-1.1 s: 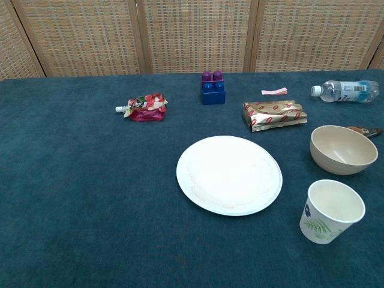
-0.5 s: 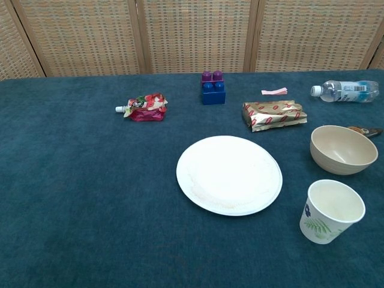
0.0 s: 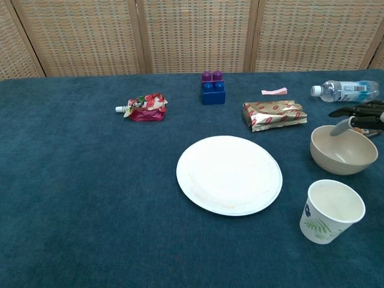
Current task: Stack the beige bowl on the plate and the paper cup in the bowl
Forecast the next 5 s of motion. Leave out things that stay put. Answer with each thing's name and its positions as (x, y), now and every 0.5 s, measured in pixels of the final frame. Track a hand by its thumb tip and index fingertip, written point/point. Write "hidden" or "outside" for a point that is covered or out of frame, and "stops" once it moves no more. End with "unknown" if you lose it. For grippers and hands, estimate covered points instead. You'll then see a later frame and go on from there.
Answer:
beige bowl: (343, 150) (343, 150) (321, 141) (277, 129) (218, 132) (193, 150) (224, 155) (240, 157) (245, 159) stops
silver and black robot hand: (383, 157)/(331, 134) (364, 178)/(335, 154) (344, 152)/(337, 146) (303, 124)/(294, 119) (242, 124)/(232, 120) (212, 142)/(202, 138) (247, 145)/(234, 147) (284, 155)/(229, 130) (340, 178)/(278, 153) (383, 214)/(323, 196) (377, 225)/(338, 211)

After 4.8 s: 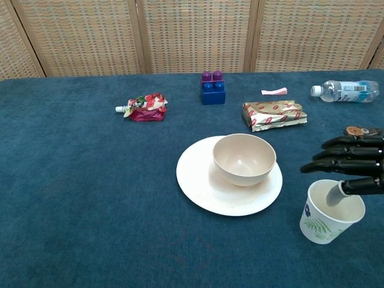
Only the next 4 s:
white paper cup with leaf print: (331, 211) (331, 211) (325, 197) (275, 140) (244, 130) (245, 146) (245, 151) stops
silver and black robot hand: (383, 224)/(329, 205) (365, 226)/(351, 220) (353, 203)/(349, 202) (297, 143)/(292, 139) (262, 133)/(256, 128) (268, 145)/(249, 139) (286, 141)/(244, 126) (340, 115)/(295, 93) (383, 109)/(357, 85)

